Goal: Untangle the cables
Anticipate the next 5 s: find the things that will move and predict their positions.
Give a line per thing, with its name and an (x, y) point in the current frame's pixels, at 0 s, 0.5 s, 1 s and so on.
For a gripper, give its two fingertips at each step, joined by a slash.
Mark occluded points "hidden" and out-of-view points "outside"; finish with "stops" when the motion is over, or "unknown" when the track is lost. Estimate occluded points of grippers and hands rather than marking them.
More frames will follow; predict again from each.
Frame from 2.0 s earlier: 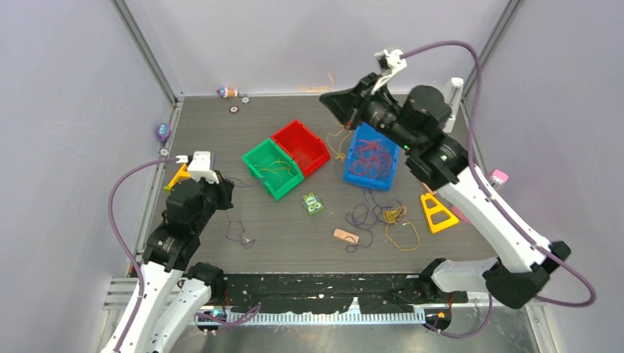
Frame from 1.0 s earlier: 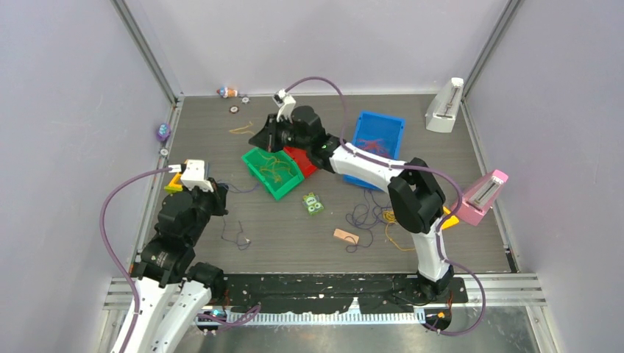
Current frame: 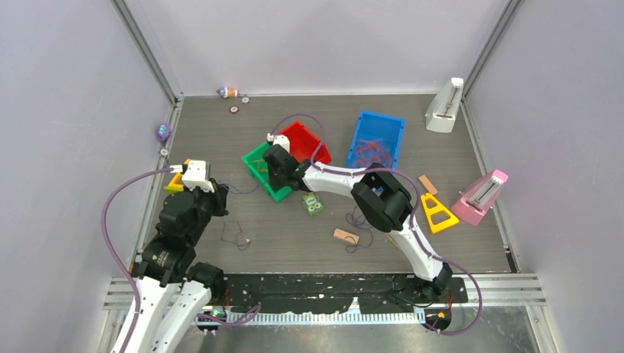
purple cable: (237, 212) (236, 217) (236, 227) (240, 234) (246, 235) (256, 218) (268, 187) (278, 195) (283, 187) (290, 176) (301, 145)
robot's left gripper: (227, 186)/(227, 186) (228, 191)/(229, 191) (227, 207)/(228, 207) (232, 227)/(233, 226) (241, 226)/(242, 226) (263, 180)/(264, 180) (273, 160)/(274, 160) (283, 160)/(283, 160) (291, 157)/(292, 157) (280, 150)/(280, 150) (286, 128)/(287, 128)
robot's right gripper: (270, 180)/(274, 180) (275, 168)/(294, 162) (315, 192)/(340, 182) (313, 202)/(335, 189) (302, 212)/(323, 197) (299, 235)/(318, 220) (303, 232)/(320, 211) (283, 226)/(298, 203) (266, 208)/(284, 190) (278, 191)/(278, 190) (299, 141)/(300, 141)

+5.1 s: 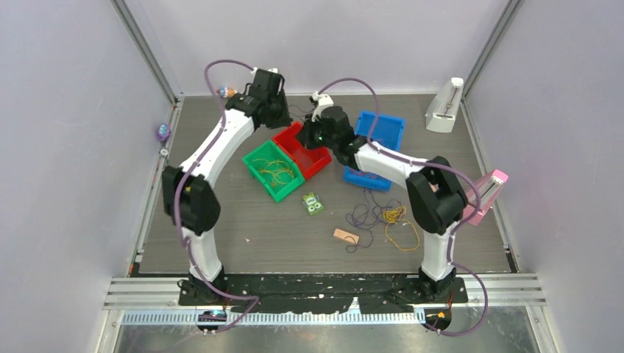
green bin: (273, 171) (273, 171) (273, 171) (271, 173) (271, 174) (269, 174) (259, 177) stops
red bin: (301, 149) (301, 149) (301, 149) (300, 151) (299, 151) (298, 153) (294, 166) (295, 178) stops
green owl tile: (312, 203) (312, 203) (312, 203) (312, 203) (312, 203) (312, 203) (312, 205) (313, 217) stops
yellow cable: (274, 172) (274, 172) (274, 172) (273, 174) (272, 175) (271, 175) (258, 178) stops
purple cable: (303, 137) (304, 151) (304, 151) (304, 151) (303, 151) (301, 152) (298, 159) (296, 178) stops
robot's left gripper: (289, 123)/(290, 123) (288, 134)/(289, 133) (289, 143)/(290, 143) (286, 149)/(295, 147) (278, 140)/(292, 138) (240, 177)/(266, 173) (220, 194)/(245, 185) (221, 197)/(245, 189) (228, 200)/(252, 195) (242, 200)/(262, 198) (245, 200)/(264, 198)
robot's right gripper: (295, 138)/(296, 138) (292, 149)/(294, 149) (295, 149)/(309, 148) (314, 148)/(334, 147) (316, 150)/(335, 153) (297, 157)/(314, 155) (267, 192)/(283, 187) (299, 180)/(318, 173) (324, 205)/(342, 197) (318, 211)/(332, 203) (311, 205)/(322, 199)

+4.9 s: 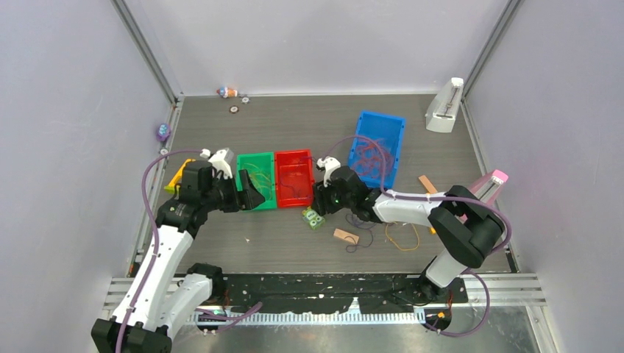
robot's right gripper: (312, 206)/(323, 200) (315, 198)/(316, 197) (306, 184)/(307, 184) (298, 176)/(298, 176) (294, 176)/(301, 171) (305, 162)/(325, 150) (309, 153)/(328, 139) (306, 150)/(321, 141) (301, 158)/(312, 151) (306, 173)/(314, 169) (311, 169)/(314, 167)

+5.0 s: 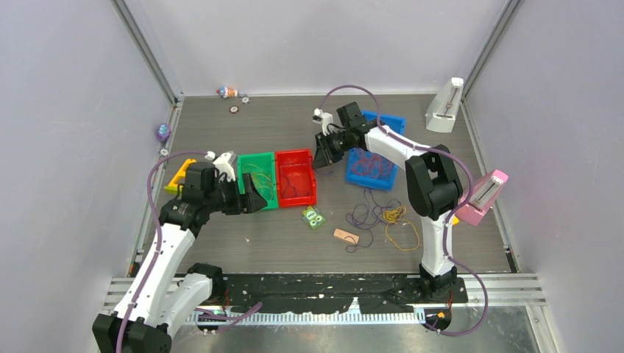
red bin: (295, 178) (295, 178) (295, 178) (295, 178) (295, 178) (295, 178) (295, 178) (295, 178) (295, 176) (298, 172) (302, 166)
robot's left gripper: (247, 204)/(266, 202) (247, 204)/(266, 203) (247, 204)/(266, 203) (247, 204)/(266, 203) (248, 204)/(267, 203) (248, 204)/(267, 203) (248, 204)/(267, 203) (248, 204)/(267, 203) (238, 202)/(260, 199) stops
robot's right gripper: (312, 168)/(314, 167) (312, 168)/(312, 168) (309, 165)/(322, 157) (311, 162)/(323, 158) (307, 179)/(318, 175) (309, 184)/(317, 181) (314, 180)/(315, 179) (303, 174)/(304, 174) (291, 177)/(292, 177) (285, 155)/(298, 151) (291, 156)/(309, 150)

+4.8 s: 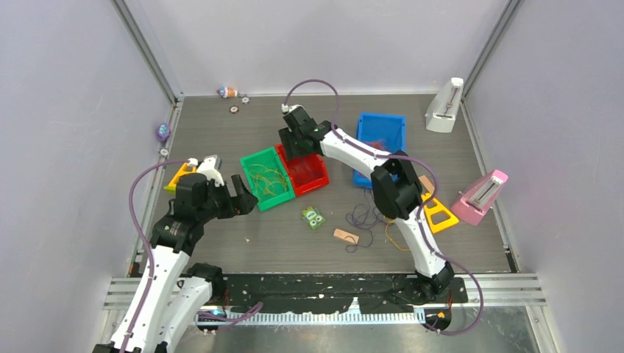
red bin: (302, 166) (302, 166) (301, 166) (295, 150) stops
purple cable: (303, 169) (303, 169) (301, 169) (297, 153) stops
purple cable: (368, 218) (368, 218) (368, 218) (368, 218) (368, 218) (368, 218) (368, 218) (368, 218) (352, 223) stops
yellow cable: (399, 225) (399, 225) (399, 225) (399, 225) (399, 225) (399, 225) (399, 225) (399, 225) (377, 229) stops
robot's left gripper: (233, 202)/(256, 198) (241, 206)/(262, 202) (257, 214)/(276, 209) (266, 195)/(283, 189) (263, 197)/(281, 195) (270, 210)/(293, 214) (285, 217)/(306, 226) (286, 215)/(306, 226) (288, 215)/(308, 226) (292, 220)/(312, 230) (311, 215)/(330, 224)
robot's right gripper: (288, 157)/(304, 151) (307, 163)/(327, 155) (314, 193)/(332, 186) (309, 170)/(329, 165) (338, 178)/(364, 172) (373, 206)/(402, 207) (383, 223)/(410, 231) (389, 217)/(404, 222) (353, 218)/(355, 218) (356, 206)/(378, 208) (364, 214)/(383, 215)

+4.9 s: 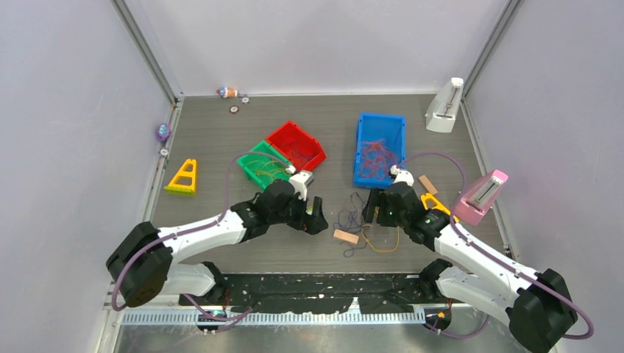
purple cable: (352, 223) (353, 222) (344, 194) (330, 202) (323, 207) (314, 205) (316, 189) (323, 183) (295, 190) (288, 188) (286, 188)
yellow cable: (380, 230) (378, 228) (364, 210) (349, 219) (346, 225) (344, 224) (341, 215) (376, 215) (383, 215) (388, 222) (390, 223)
robot's left gripper: (308, 216)/(327, 225) (326, 212)/(344, 222) (305, 185)/(327, 201) (306, 168)/(327, 186) (329, 183)/(330, 183) (312, 175)/(313, 176) (279, 148)/(280, 148) (237, 149)/(238, 149) (223, 144)/(224, 144) (221, 137)/(222, 137) (221, 138)/(222, 138)
robot's right gripper: (364, 213)/(385, 214) (360, 210)/(361, 210) (346, 170)/(347, 170) (339, 181)/(340, 180) (332, 197)/(332, 196) (325, 230)/(340, 216) (328, 217)/(329, 217) (375, 194)/(381, 196) (381, 209)/(405, 215) (345, 212)/(366, 205) (339, 215)/(363, 214)

